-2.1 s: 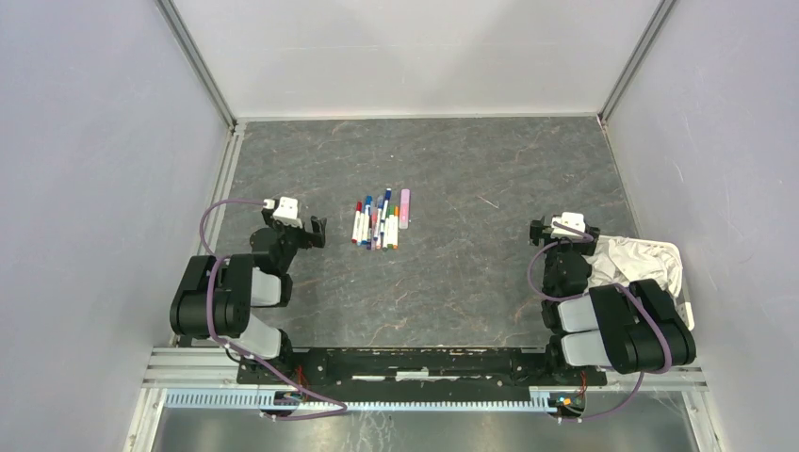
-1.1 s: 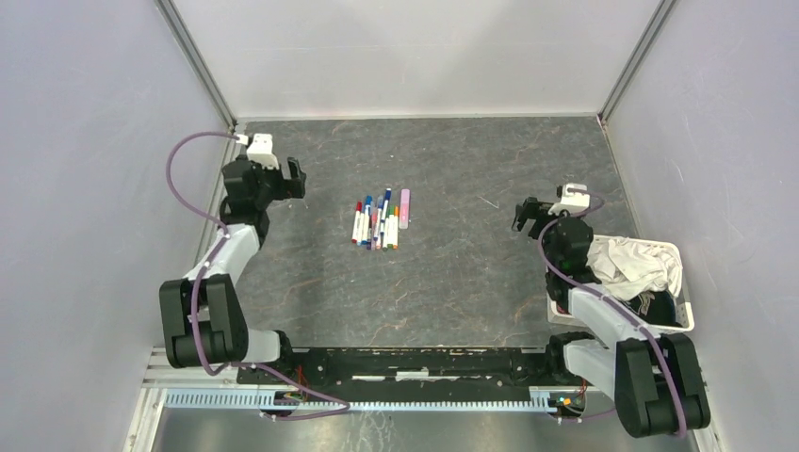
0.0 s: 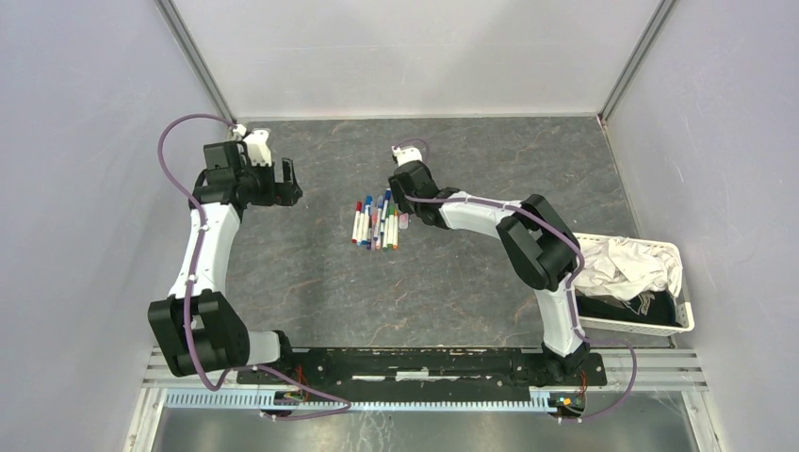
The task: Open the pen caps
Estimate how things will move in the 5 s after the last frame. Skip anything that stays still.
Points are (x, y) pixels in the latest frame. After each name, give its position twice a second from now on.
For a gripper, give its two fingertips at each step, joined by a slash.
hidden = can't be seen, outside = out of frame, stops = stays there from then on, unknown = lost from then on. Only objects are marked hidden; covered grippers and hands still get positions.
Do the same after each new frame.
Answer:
pink highlighter: (404, 210) (407, 210) (411, 210) (411, 210) (413, 209) (415, 209) (415, 210) (415, 210) (412, 213) (391, 240) (371, 261)
pink highlighter cap: hidden hidden (406, 196) hidden hidden hidden (406, 197) (406, 197) (401, 202) (375, 229) (354, 251)
robot's left gripper: (269, 190)/(300, 192) (273, 191)/(303, 193) (280, 191)/(309, 194) (287, 197)/(314, 202) (288, 194)/(313, 204) (310, 192)/(327, 219) (318, 193)/(334, 220) (319, 191)/(335, 216) (320, 190)/(336, 215) (330, 206)/(335, 243) (345, 236)/(334, 270)
robot's right gripper: (400, 201)/(415, 196) (402, 208)/(413, 205) (414, 223)/(427, 218) (403, 214)/(412, 209) (413, 219)/(413, 219) (396, 214)/(400, 211) (411, 211)/(423, 204) (411, 212)/(420, 206) (413, 216)/(419, 212) (391, 245)/(394, 242) (373, 264)/(375, 262)

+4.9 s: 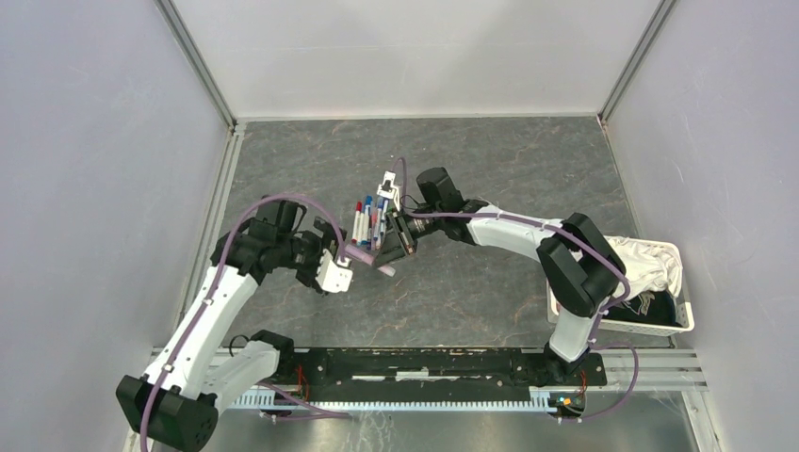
pink highlighter: (372, 261) (364, 261) (363, 262) (371, 267) (416, 278) (466, 234) (480, 235) stops
pink highlighter cap: (355, 251) (346, 251) hidden hidden hidden hidden hidden hidden (326, 262) stops
robot's left gripper: (345, 234)/(335, 269) (355, 244)/(346, 265) (356, 252)/(354, 256) (354, 251)/(352, 255) (319, 220)/(317, 224) (333, 241)/(333, 245) (334, 263)/(335, 267) (333, 257)/(336, 270) (328, 218)/(339, 245) (316, 180)/(337, 206) (315, 186)/(336, 211)
robot's right gripper: (374, 264)/(375, 262) (364, 264)/(365, 262) (357, 263)/(359, 260) (357, 264)/(358, 262) (400, 283)/(402, 281) (461, 230)/(467, 228) (475, 228)/(481, 226) (473, 222)/(488, 218) (421, 220)/(434, 215) (394, 229)/(403, 225) (393, 225)/(399, 223)

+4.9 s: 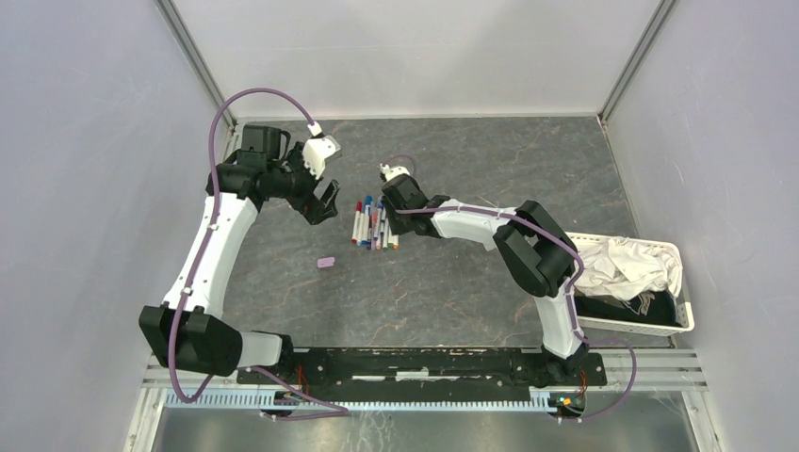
white marker with orange ends: (396, 228) (400, 226) (396, 230) (387, 238) (377, 247) (368, 257) (363, 262) (366, 264) (380, 271) (419, 275) (451, 248)
robot's left gripper: (315, 186)/(337, 211) (315, 189)/(337, 214) (315, 190)/(337, 215) (318, 191)/(338, 217) (335, 200)/(342, 234) (344, 246)/(337, 279) (344, 252)/(341, 262) (342, 256)/(341, 257) (339, 254)/(338, 255) (315, 238)/(314, 239) (326, 239)/(326, 241)
robot's right gripper: (393, 225)/(398, 223) (400, 222)/(402, 221) (401, 224)/(409, 222) (412, 227)/(412, 227) (398, 223)/(398, 223) (363, 259)/(363, 259) (359, 260)/(359, 260) (345, 269)/(347, 265) (343, 267)/(343, 267) (396, 291)/(397, 290) (443, 243)/(444, 242)

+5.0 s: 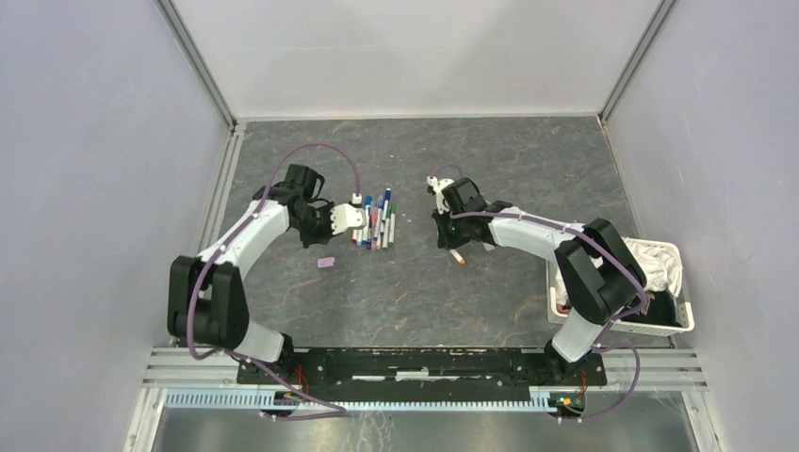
white marker with light green ends: (392, 226) (392, 226) (392, 226) (392, 226) (392, 226) (393, 223) (396, 221) (399, 226) (377, 266) (369, 272) (373, 274)
light green marker cap: (393, 209) (393, 209) (393, 209) (393, 209) hidden hidden hidden (387, 212) (358, 256) (349, 264) (355, 266)
robot's left gripper: (326, 239)/(326, 241) (320, 248)/(321, 252) (321, 229)/(327, 245) (317, 188)/(332, 215) (312, 179)/(333, 204) (312, 185)/(334, 209) (313, 195)/(334, 218) (331, 218)/(341, 246) (358, 251)/(354, 279) (351, 269)/(350, 273) (350, 269)/(349, 273)
robot's right gripper: (442, 243)/(443, 243) (450, 237)/(455, 236) (447, 237)/(455, 235) (405, 206)/(417, 201) (392, 226)/(399, 223) (390, 226)/(398, 223) (397, 224)/(400, 223) (405, 225)/(405, 225) (373, 271)/(373, 271) (370, 274)/(371, 273) (360, 274)/(360, 274)

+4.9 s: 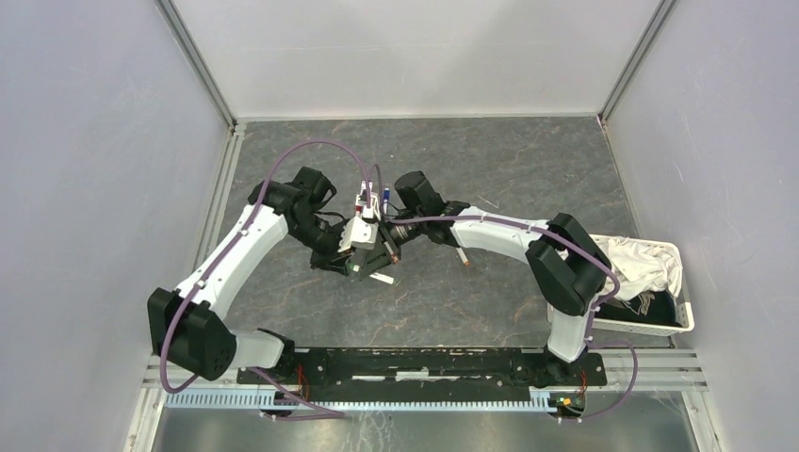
white marker with light green ends: (370, 273) (391, 275) (385, 273) (370, 271) (369, 269) (395, 273) (444, 248) (480, 222) (499, 221) (503, 226) (503, 226)
light green marker cap: (351, 266) (371, 268) hidden hidden hidden hidden hidden hidden hidden (331, 248) (331, 248)
robot's left gripper: (351, 269)/(350, 273) (327, 242)/(327, 245) (340, 242)/(336, 271) (357, 257)/(351, 280) (351, 265)/(350, 268) (321, 232)/(321, 235) (333, 242)/(333, 245) (335, 247)/(335, 250) (334, 229)/(339, 255) (324, 166)/(338, 197) (286, 136)/(319, 159)
robot's right gripper: (360, 274)/(360, 274) (375, 268)/(375, 268) (383, 277)/(383, 277) (358, 273)/(358, 273) (358, 273)/(358, 273) (395, 282)/(395, 282) (437, 236)/(437, 236) (486, 212)/(486, 212) (499, 218)/(500, 218) (501, 219)/(509, 218) (430, 206)/(444, 202)

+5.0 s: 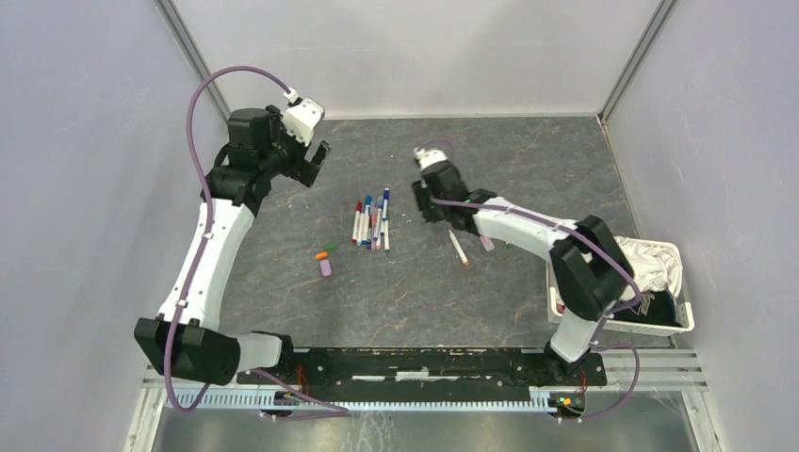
white marker with dark green tip: (387, 231) (388, 231) (397, 230) (403, 240) (394, 260) (370, 274) (371, 273) (387, 270) (403, 268) (425, 254) (451, 238)
robot's left gripper: (288, 139)/(320, 161) (301, 169)/(330, 191) (305, 178)/(333, 199) (322, 199)/(339, 227) (342, 229)/(345, 261) (351, 254)/(347, 283) (355, 268)/(353, 278) (355, 270)/(355, 271) (345, 259)/(345, 261) (329, 246)/(329, 247) (339, 246)/(339, 247)
robot's right gripper: (422, 210)/(435, 206) (383, 234)/(393, 229) (394, 235)/(399, 233) (424, 238)/(424, 238) (398, 263)/(398, 263) (377, 277)/(377, 277) (375, 276)/(375, 276) (360, 280)/(362, 277) (372, 278)/(372, 277) (421, 247)/(421, 247) (458, 224)/(458, 224)

